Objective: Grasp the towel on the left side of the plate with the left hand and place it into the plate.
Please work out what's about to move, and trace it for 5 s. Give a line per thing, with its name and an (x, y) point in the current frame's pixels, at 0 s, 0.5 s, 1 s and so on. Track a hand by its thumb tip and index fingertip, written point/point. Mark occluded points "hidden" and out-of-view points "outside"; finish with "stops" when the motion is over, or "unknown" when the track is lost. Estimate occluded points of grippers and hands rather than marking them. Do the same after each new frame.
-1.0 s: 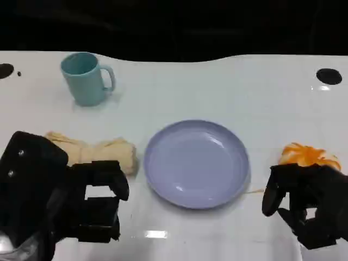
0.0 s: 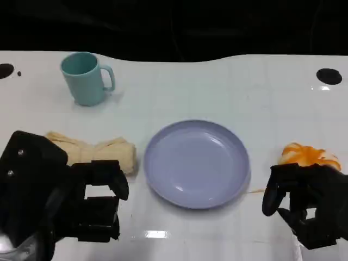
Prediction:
rolled beige towel: (85, 156) (85, 156) (85, 156) (85, 156) (85, 155) (84, 152) (90, 149) (125, 144) (160, 138) (184, 151) (192, 164)
left robot hand: (117, 202)/(125, 199) (127, 194)/(138, 168) (123, 196)/(126, 135) (117, 181)/(120, 130) (110, 168)/(114, 125) (105, 166)/(109, 127) (107, 164)/(112, 127) (141, 159)/(147, 121) (174, 155)/(182, 115) (198, 166)/(206, 128) (200, 177)/(212, 133)
right robot hand: (278, 209)/(266, 215) (276, 209)/(264, 214) (270, 209)/(259, 216) (270, 210)/(259, 216) (270, 210)/(258, 216) (269, 210)/(258, 216) (269, 210)/(257, 216) stops

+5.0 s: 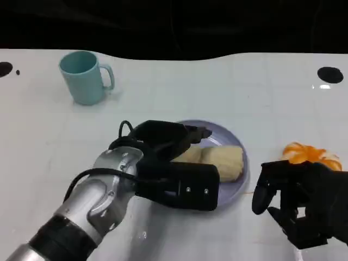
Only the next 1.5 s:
left robot hand: (200, 177)/(212, 133) (182, 166)/(197, 126) (146, 150)/(169, 144) (116, 172)/(130, 172)

